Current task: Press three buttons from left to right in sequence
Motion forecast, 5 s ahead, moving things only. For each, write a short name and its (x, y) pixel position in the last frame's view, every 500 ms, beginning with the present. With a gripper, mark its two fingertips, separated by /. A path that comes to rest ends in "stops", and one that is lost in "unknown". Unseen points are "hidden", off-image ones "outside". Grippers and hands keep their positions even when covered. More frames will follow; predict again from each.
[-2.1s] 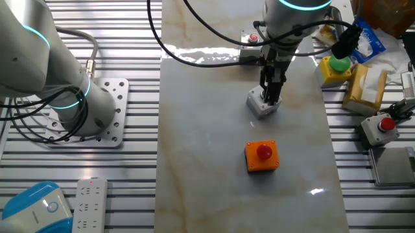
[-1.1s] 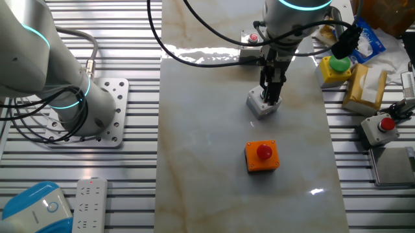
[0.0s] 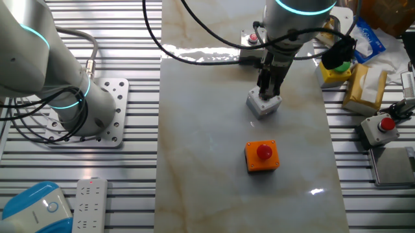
gripper: (265, 85)/(264, 97) (257, 125)/(257, 125) (259, 142)/(259, 142) (259, 147)/(259, 147) (259, 149)/(259, 149) (261, 151)/(261, 151) (262, 149)/(262, 149) (261, 150)/(261, 150) (261, 151)/(261, 151) (261, 148)/(261, 148) (262, 147)/(262, 147)

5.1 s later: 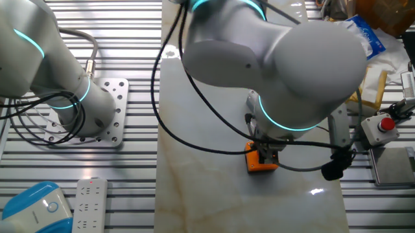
gripper: (262, 145)/(262, 145) (270, 111)/(270, 111) (273, 92)/(273, 92) (270, 89)/(270, 89) (269, 88)/(269, 88) (265, 90)/(265, 90) (265, 91)/(265, 91) (265, 92)/(265, 92) (265, 93)/(265, 93) stops

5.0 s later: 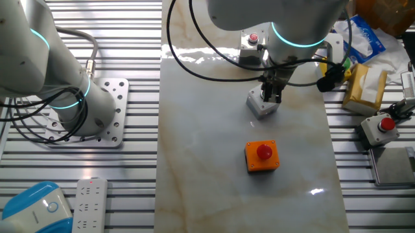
gripper: (268, 94)/(268, 94) (265, 95)/(265, 95) (266, 92)/(266, 92) (267, 92)/(267, 92) (268, 92)/(268, 92) (268, 93)/(268, 93) (267, 93)/(267, 93) (268, 87)/(268, 87) (270, 87)/(270, 87) (267, 74)/(267, 74) (265, 67)/(265, 67)

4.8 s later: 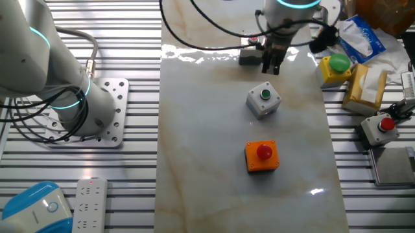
gripper: (267, 69)/(267, 69) (267, 68)/(267, 68) (270, 81)/(270, 81) (269, 88)/(269, 88) (270, 87)/(270, 87) (269, 87)/(269, 87) (267, 73)/(267, 73) (272, 44)/(272, 44) (268, 30)/(268, 30) (253, 33)/(253, 33) (253, 32)/(253, 32)

